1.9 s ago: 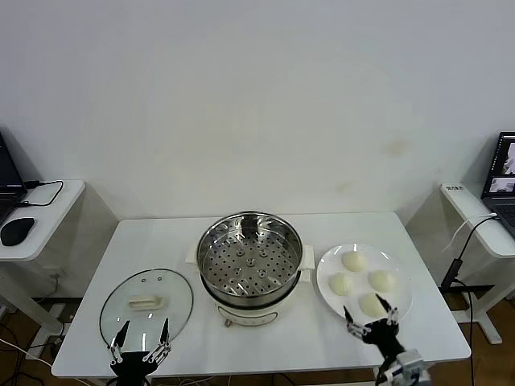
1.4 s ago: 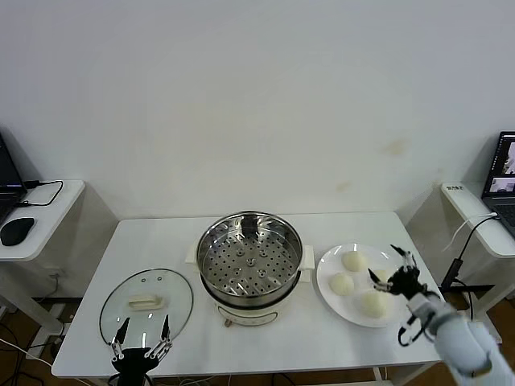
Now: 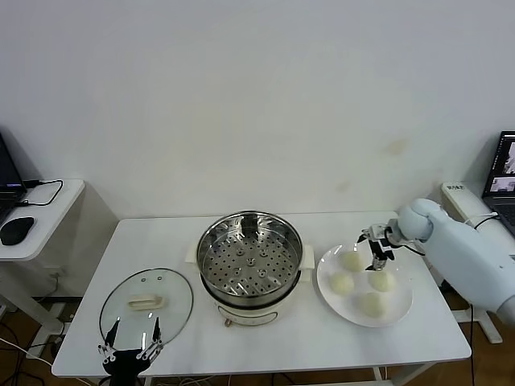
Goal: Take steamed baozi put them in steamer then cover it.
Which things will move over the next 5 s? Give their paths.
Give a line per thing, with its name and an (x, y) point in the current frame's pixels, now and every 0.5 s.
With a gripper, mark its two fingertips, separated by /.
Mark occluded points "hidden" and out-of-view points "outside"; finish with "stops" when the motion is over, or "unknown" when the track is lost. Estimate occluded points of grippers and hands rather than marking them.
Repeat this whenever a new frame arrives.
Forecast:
white baozi: (354, 261) (354, 261) (354, 260) (355, 253) (338, 238) (292, 224) (253, 218) (246, 229) (243, 235) stops
robot's left gripper: (117, 322)/(156, 319) (112, 320)/(151, 316) (110, 320)/(150, 316) (109, 320)/(149, 316) (114, 317)/(153, 312) (110, 316)/(149, 312) (106, 316)/(145, 311) (106, 314)/(145, 309) stops
robot's right gripper: (357, 245)/(364, 271) (353, 249)/(360, 273) (352, 250)/(358, 270) (354, 245)/(359, 263) (334, 202)/(341, 221) (273, 194)/(284, 213) (242, 218)/(258, 232) (235, 229)/(254, 239) (236, 215)/(261, 232) (299, 198)/(314, 225) (351, 232)/(361, 260)

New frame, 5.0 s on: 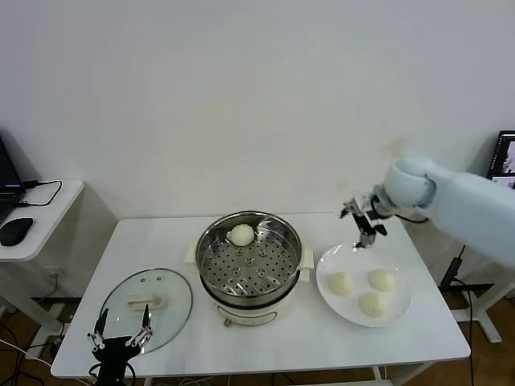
white baozi: (341, 283) (341, 283) (341, 283) (343, 280) (345, 276) (344, 256) (320, 211) (253, 223) (228, 253) (223, 258) (221, 260)
robot's right gripper: (351, 232)/(361, 260) (353, 264)/(362, 292) (341, 269)/(349, 296) (338, 273)/(345, 295) (341, 271)/(347, 289) (345, 239)/(350, 258) (301, 202)/(305, 223) (244, 224)/(247, 245) (226, 248)/(228, 268) (223, 244)/(225, 272) (273, 221)/(282, 250)

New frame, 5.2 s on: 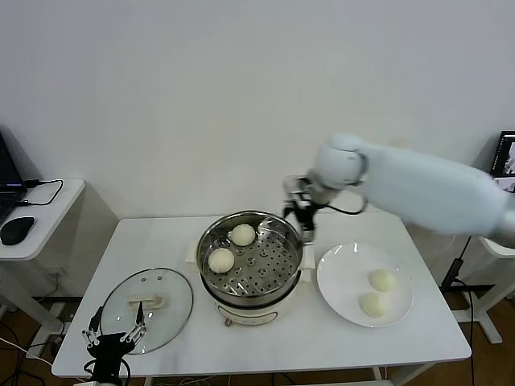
white baozi: (373, 304) (373, 304) (373, 304) (373, 304) (373, 304) (373, 289) (357, 248) (311, 219) (261, 239) (251, 266) (250, 278)
robot's right gripper: (307, 224)/(318, 253) (360, 255)/(372, 285) (373, 282)/(385, 312) (373, 291)/(384, 319) (370, 295)/(377, 316) (372, 283)/(378, 301) (355, 228)/(359, 246) (293, 205)/(300, 223) (249, 241)/(263, 256) (243, 268)/(261, 278) (240, 271)/(267, 283)

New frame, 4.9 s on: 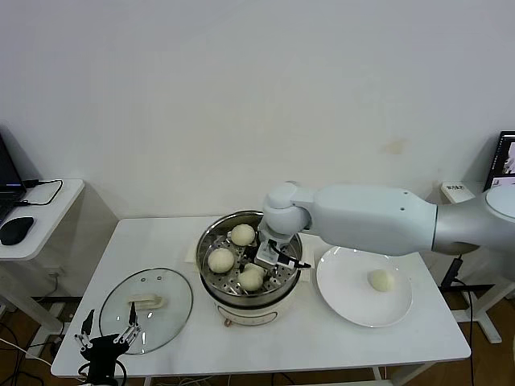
white baozi: (382, 280) (382, 280) (382, 280) (382, 280) (382, 280) (382, 280) (383, 272) (384, 265) (360, 231) (304, 216) (271, 236)
robot's left gripper: (93, 311)/(133, 304) (93, 308)/(132, 302) (98, 305)/(137, 299) (98, 307)/(137, 302) (96, 308)/(135, 303) (96, 309)/(135, 304) (96, 310)/(135, 304) (95, 308)/(135, 302) (100, 302)/(139, 297) stops
robot's right gripper: (241, 273)/(264, 283) (251, 243)/(279, 263) (323, 218)/(339, 245) (371, 242)/(383, 270) (383, 259)/(393, 286) (382, 266)/(391, 292) (382, 272)/(388, 292) (384, 265)/(389, 282) (359, 217)/(363, 236) (296, 202)/(299, 222) (273, 230)/(276, 249)

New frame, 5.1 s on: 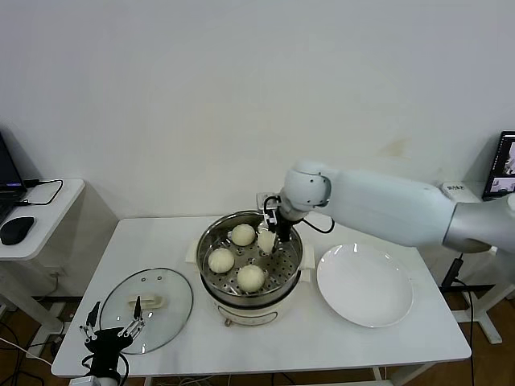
white baozi: (269, 241) (272, 252) stops
robot's left gripper: (99, 303)/(138, 298) (99, 303)/(138, 298) (100, 303)/(139, 298) (103, 305)/(142, 300) (102, 301)/(142, 300) (99, 294)/(126, 308) (122, 291)/(131, 309) (134, 283)/(140, 301) (137, 274)/(142, 292) (141, 278)/(144, 287) (138, 281)/(139, 283)
robot's right gripper: (272, 234)/(275, 254) (274, 238)/(277, 262) (275, 222)/(276, 252) (281, 208)/(269, 237) (327, 207)/(301, 224) (402, 268)/(370, 272) (432, 300)/(397, 299) (447, 313)/(410, 309) (448, 318)/(410, 313) (443, 318)/(406, 315) (439, 318)/(402, 315)

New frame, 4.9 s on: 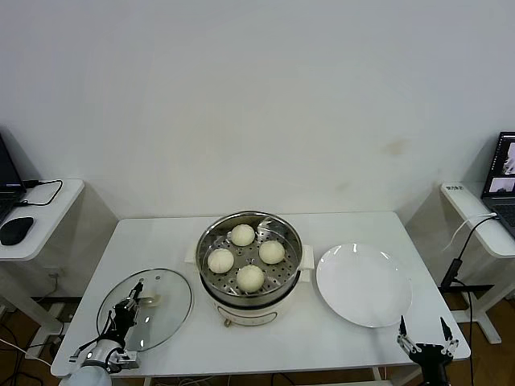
glass lid with cream handle: (145, 310) (126, 300) (152, 280) (177, 260) (213, 248) (236, 248) (246, 252) (249, 253) stops
robot's left gripper: (140, 283)/(141, 284) (116, 271)/(117, 273) (100, 241)/(102, 243) (160, 223)/(161, 225) (207, 215)/(208, 218) (238, 215)/(238, 217) (246, 220)/(246, 222) (248, 221)/(248, 224) (242, 215)/(246, 233) (219, 223)/(239, 248) (157, 269)/(195, 278)
robot's right gripper: (440, 318)/(403, 315) (434, 316)/(397, 315) (424, 314)/(387, 314) (410, 311)/(374, 313) (395, 310)/(361, 314) (390, 313)/(356, 317) (386, 314)/(353, 320) (385, 316)/(352, 321) (384, 316)/(351, 322) (386, 318)/(353, 324) (383, 315)/(350, 321)

